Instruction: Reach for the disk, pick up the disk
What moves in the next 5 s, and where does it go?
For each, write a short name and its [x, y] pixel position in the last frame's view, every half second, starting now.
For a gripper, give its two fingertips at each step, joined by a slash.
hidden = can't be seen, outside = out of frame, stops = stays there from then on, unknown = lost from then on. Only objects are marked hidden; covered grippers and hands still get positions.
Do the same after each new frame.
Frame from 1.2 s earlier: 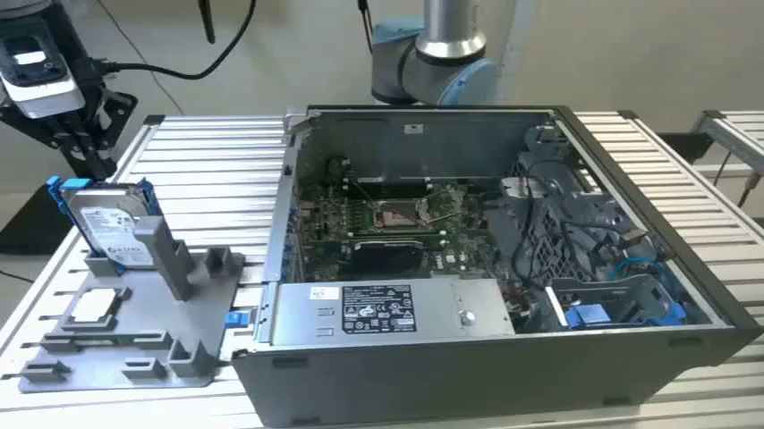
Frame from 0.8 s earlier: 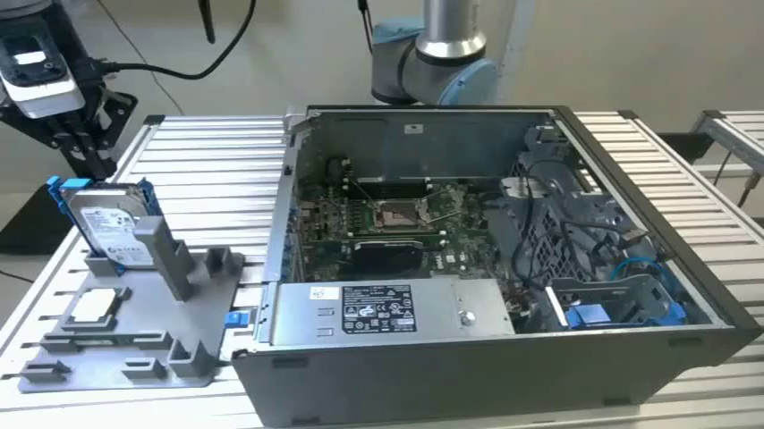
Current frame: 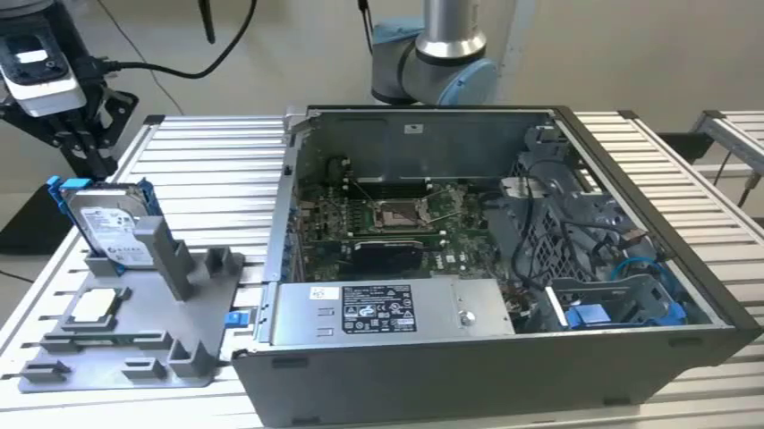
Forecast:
gripper: [120, 185]/[120, 185] [117, 175]/[117, 175] [96, 175]/[96, 175] [75, 177]/[75, 177] [68, 178]/[68, 178] stops

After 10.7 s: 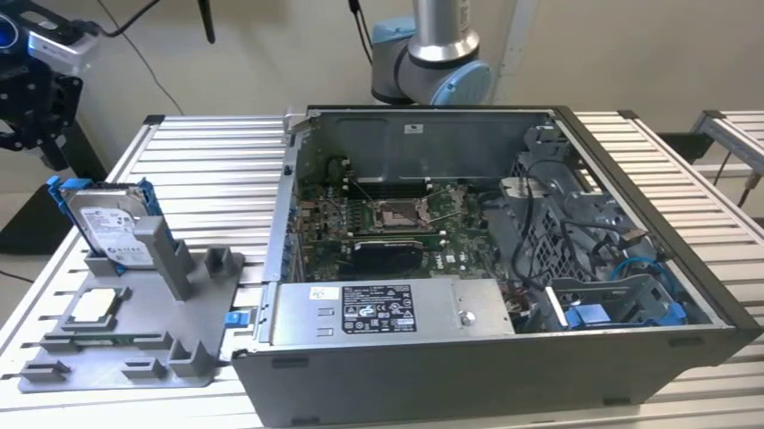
gripper: [66, 181]/[66, 181] [69, 182]/[69, 182] [69, 182]/[69, 182] [68, 183]/[68, 183] [71, 185]/[71, 185] [74, 187]/[74, 187] [74, 187]/[74, 187] [75, 187]/[75, 187] [91, 157]/[48, 206] [93, 161]/[52, 210] [96, 166]/[58, 216]

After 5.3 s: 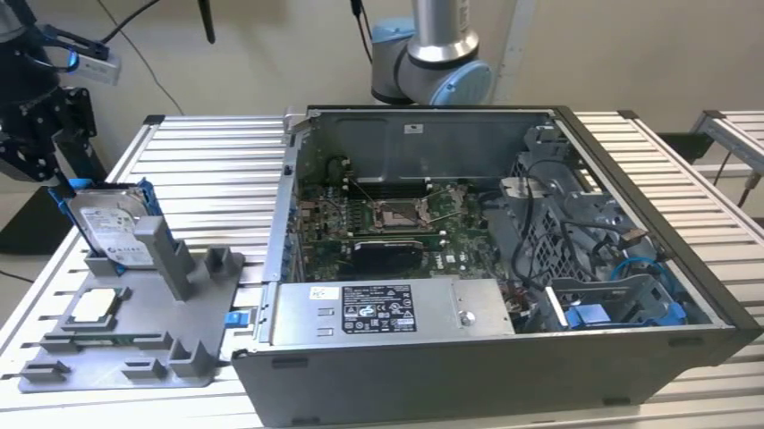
gripper: [98, 169]/[62, 218] [101, 174]/[67, 224] [103, 180]/[71, 229] [106, 184]/[77, 234] [108, 189]/[79, 238] [108, 193]/[80, 243] [112, 195]/[85, 245] [114, 197]/[87, 247] stops

